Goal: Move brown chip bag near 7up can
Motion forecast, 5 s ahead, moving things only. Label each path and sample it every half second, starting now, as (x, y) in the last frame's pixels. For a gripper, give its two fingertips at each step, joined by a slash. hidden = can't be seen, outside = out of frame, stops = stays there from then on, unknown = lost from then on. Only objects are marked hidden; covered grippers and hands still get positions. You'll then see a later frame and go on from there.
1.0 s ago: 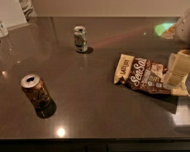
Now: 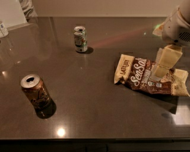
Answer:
brown chip bag: (151, 76) (151, 76) (151, 76) (151, 76) (151, 76) (150, 75) (149, 72) (147, 68) (143, 62) (136, 55) (122, 49)
robot gripper: (154, 79)/(154, 33) (149, 77)/(150, 38) (147, 77)/(148, 43) (145, 78)/(148, 47) (144, 79)/(147, 50) (143, 78)/(146, 53) (142, 72)/(144, 56) (142, 66)/(143, 58) (138, 59)/(139, 54) (131, 51)/(131, 46) (117, 45)/(118, 41)

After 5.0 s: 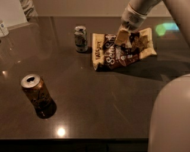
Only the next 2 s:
brown chip bag: (122, 49) (111, 46) (108, 45) (109, 47) (109, 50)
silver-green 7up can: (81, 39) (74, 40) (63, 41) (58, 40) (58, 39)
robot gripper: (117, 45)/(118, 41) (106, 43)/(107, 38) (104, 42)/(105, 38) (104, 43)/(106, 37) (101, 47)/(106, 32)

